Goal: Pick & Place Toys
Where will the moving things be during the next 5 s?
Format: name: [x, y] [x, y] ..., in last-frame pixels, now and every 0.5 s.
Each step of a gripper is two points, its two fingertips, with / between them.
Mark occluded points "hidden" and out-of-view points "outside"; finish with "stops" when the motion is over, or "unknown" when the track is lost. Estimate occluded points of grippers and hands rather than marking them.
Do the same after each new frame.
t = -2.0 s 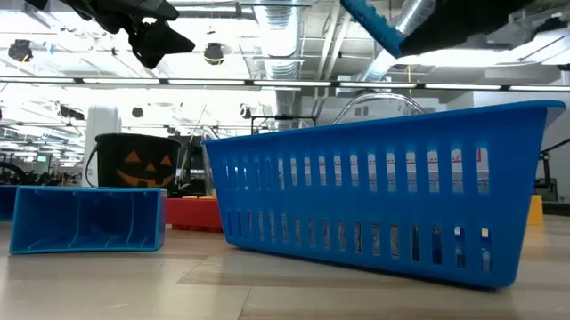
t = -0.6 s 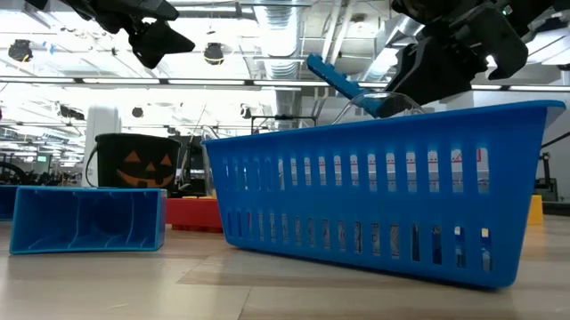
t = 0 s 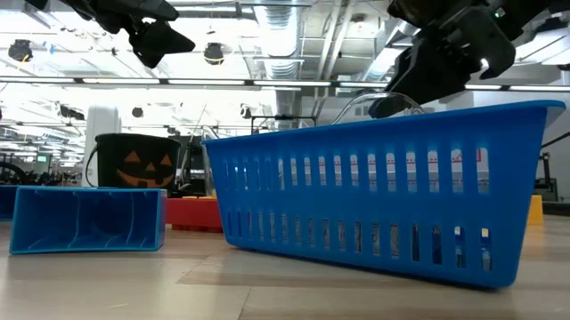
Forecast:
long blue toy block: [43, 203] [43, 203] [43, 203] [43, 203] [43, 203] [43, 203] [48, 200] [69, 185] [86, 111] [99, 47] [114, 15]
robot's left gripper: [194, 46]/[178, 18] [195, 55]/[181, 27] [167, 128]/[146, 99] [118, 190]/[100, 176] [117, 200]/[91, 188] [119, 204]/[98, 201] [123, 203]/[112, 201] [150, 180]/[141, 174] [176, 115]/[154, 93] [171, 8]/outside outside
robot's right gripper: [376, 116]/[371, 115] [376, 115]/[370, 115] [381, 121]/[375, 120] [383, 122]/[376, 121] stops

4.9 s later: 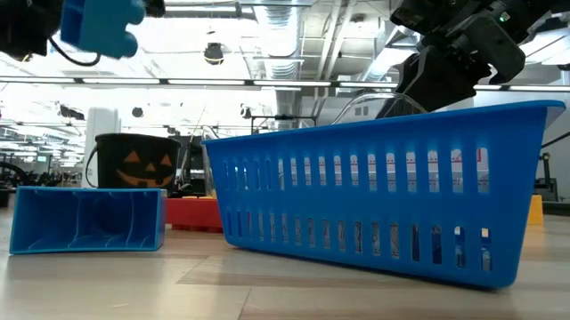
long blue toy block: [102, 16] [171, 21] [261, 49] [278, 36] [282, 39] [290, 79] [294, 127] [297, 149] [297, 151] hidden hidden
robot's left gripper: outside outside [328, 25]/[301, 8] outside outside [344, 35]/[327, 32] [350, 96]/[338, 105] [347, 110]/[336, 122] [347, 112]/[336, 120] [340, 105]/[333, 109] [299, 78]/[280, 65]

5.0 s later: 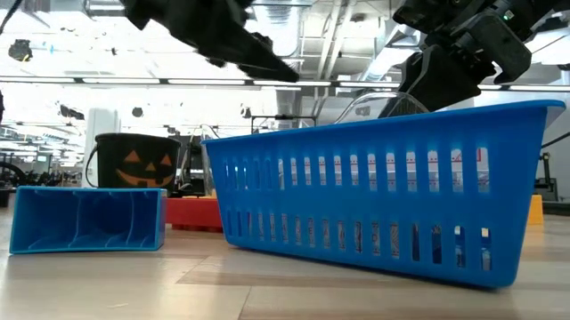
robot's left gripper: [299, 78]/[280, 65] [250, 72]/[206, 42] [204, 110]/[165, 77] [128, 176]/[83, 150] [132, 185]/[97, 168] [124, 198]/[101, 189] [113, 220]/[88, 220] [106, 222]/[79, 226] [106, 220]/[92, 224] [133, 193]/[121, 194] [160, 149]/[143, 144]

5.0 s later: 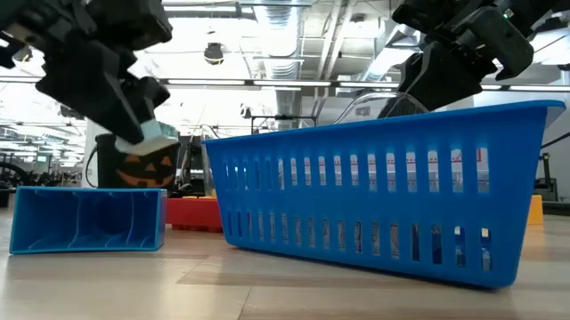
small pale green block: [148, 138] [198, 102] [238, 76] [236, 90] [233, 100] [232, 102] [234, 103] [245, 113] [252, 125] hidden hidden
robot's left gripper: [160, 149]/[143, 144] [221, 94]/[214, 91] [242, 84]/[244, 79] [239, 99]/[241, 93] [237, 106]/[238, 102] [237, 108]/[238, 103] [239, 105]/[241, 101] [251, 124]/[253, 120] [255, 130]/[257, 127] stops

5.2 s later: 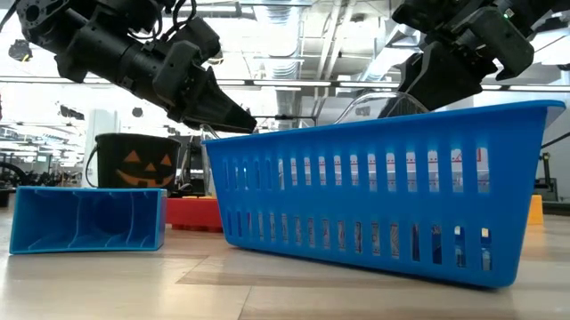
robot's left gripper: [253, 129]/[255, 125] [190, 89]/[176, 77] [131, 158]/[110, 149] [139, 159]/[122, 150] [156, 147]/[138, 132] [182, 180]/[169, 174] [190, 180]/[177, 173] [204, 198]/[191, 197] [207, 202]/[195, 203] stops

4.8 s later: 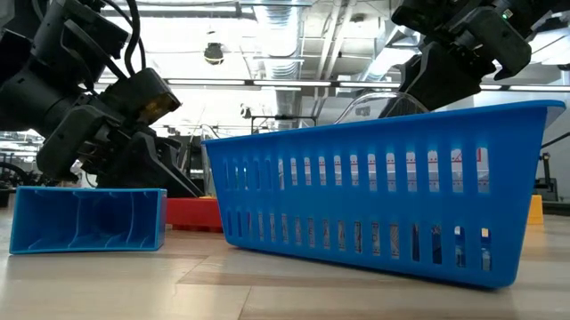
small yellow block: [201, 210] [195, 189] [189, 168] [206, 135] [237, 92] [242, 112] [242, 112] hidden hidden hidden hidden
robot's left gripper: [203, 204]/[196, 205] [202, 203]/[194, 204] [202, 195]/[193, 196] [191, 102]/[175, 92] [237, 90]/[238, 83] [241, 106]/[247, 104] [240, 107]/[247, 104] [239, 107]/[249, 103] [238, 108]/[250, 104] [188, 95]/[147, 82] [196, 144]/[170, 138]

